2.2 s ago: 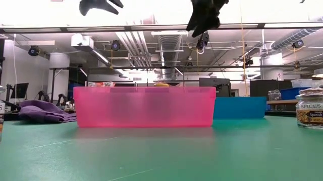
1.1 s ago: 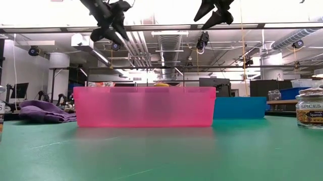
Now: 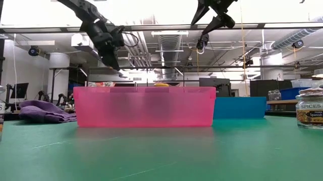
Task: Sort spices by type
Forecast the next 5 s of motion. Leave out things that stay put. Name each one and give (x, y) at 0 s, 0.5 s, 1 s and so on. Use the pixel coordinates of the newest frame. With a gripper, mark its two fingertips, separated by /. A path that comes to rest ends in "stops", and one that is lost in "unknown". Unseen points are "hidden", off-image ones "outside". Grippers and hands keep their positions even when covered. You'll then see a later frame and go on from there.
spice bottle with purple label: hidden hidden hidden hidden hidden hidden (111, 63) (86, 40) (28, 4) hidden hidden
robot's left gripper: (119, 69)/(118, 67) (123, 77)/(122, 75) (122, 83)/(120, 80) (118, 88)/(116, 85) (118, 96)/(116, 93) (117, 97)/(116, 95) (113, 75)/(114, 71) (91, 35)/(93, 26) outside outside outside
robot's right gripper: (192, 25)/(202, 34) (191, 26)/(202, 35) (191, 26)/(202, 35) (192, 27)/(203, 36) (192, 27)/(203, 36) (192, 27)/(203, 36) (193, 28)/(203, 35) (192, 27)/(200, 33) (185, 26)/(191, 33) (178, 24)/(184, 33) (170, 7)/(177, 19)

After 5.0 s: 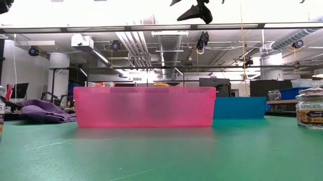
robot's left gripper: outside outside outside outside outside outside outside outside (94, 10)/(97, 3) (104, 34)/(108, 30) (114, 46)/(117, 44)
robot's right gripper: (170, 7)/(177, 19) (169, 2)/(177, 15) (169, 2)/(177, 15) (169, 2)/(177, 16) (169, 2)/(177, 16) (169, 2)/(178, 16) (169, 2)/(178, 16) (171, 7)/(179, 19) (177, 13)/(183, 22) (190, 23)/(196, 29) (178, 29)/(185, 39)

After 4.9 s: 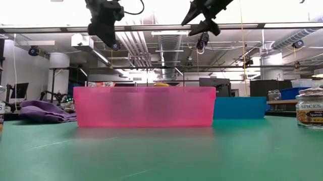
spice bottle with yellow lid: (161, 102) (161, 102) (161, 102) (161, 102) (162, 102) (162, 92) (171, 54) (183, 18) hidden hidden hidden
robot's left gripper: (111, 46)/(114, 43) (114, 35)/(117, 34) (111, 30)/(115, 29) (113, 30)/(116, 29) (113, 30)/(116, 29) (115, 29)/(118, 28) (116, 28)/(119, 27) (117, 27)/(120, 26) (121, 18)/(125, 13) outside outside
robot's right gripper: (182, 26)/(188, 35) (162, 41)/(173, 52) (152, 62)/(167, 72) (153, 87)/(171, 92) (154, 97)/(169, 101) (156, 97)/(167, 100) (159, 53)/(168, 59) outside outside outside outside

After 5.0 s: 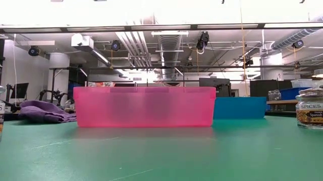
robot's left gripper: outside (125, 1)/outside (126, 1)/outside (126, 1)/outside (126, 1)/outside (126, 1)/outside (125, 3)/outside (119, 8)/(122, 4) outside outside outside
robot's right gripper: outside outside outside outside outside outside outside outside/(262, 15) (313, 36)/(283, 52) outside/(315, 101) outside/(305, 108)

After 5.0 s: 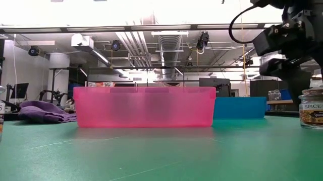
small glass Spanish saffron jar: (317, 108) (317, 108) (262, 73) (213, 57) (211, 86) (214, 94) (220, 96) (236, 100) (235, 104) hidden hidden
robot's right gripper: outside/(305, 108) outside/(306, 109) (301, 80)/(287, 87) (202, 51)/(207, 56) (209, 88)/(216, 89) (210, 93)/(217, 94) (217, 94)/(224, 95) (231, 98)/(238, 99) (230, 103)/(238, 103) (230, 103)/(238, 103) (230, 97)/(239, 97)

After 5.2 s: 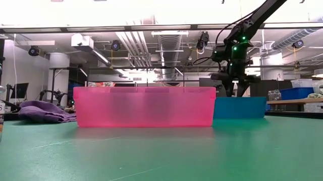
robot's left gripper: outside outside outside (114, 8)/(117, 3) (96, 16)/(99, 10) (88, 28)/(91, 25) (93, 65)/(94, 65) (88, 78)/(91, 78) (83, 84)/(92, 83) (78, 92)/(90, 93) (79, 96)/(90, 97)
robot's right gripper: (230, 99)/(238, 99) (228, 92)/(239, 93) (207, 53)/(216, 58) (206, 46)/(212, 50) (205, 49)/(212, 53) stops

